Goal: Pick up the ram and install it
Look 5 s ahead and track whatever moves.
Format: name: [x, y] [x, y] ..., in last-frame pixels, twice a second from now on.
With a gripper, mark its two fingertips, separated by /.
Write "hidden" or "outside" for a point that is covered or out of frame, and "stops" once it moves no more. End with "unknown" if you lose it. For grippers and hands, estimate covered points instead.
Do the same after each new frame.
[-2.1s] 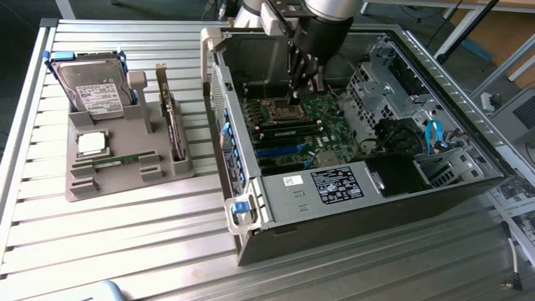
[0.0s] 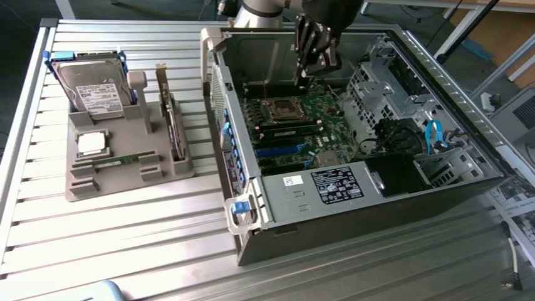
black robot gripper: [299, 84]/[302, 86] [306, 84]/[308, 86] [312, 83]/[314, 85] [318, 83]/[320, 84] [322, 83]/[324, 84] stops

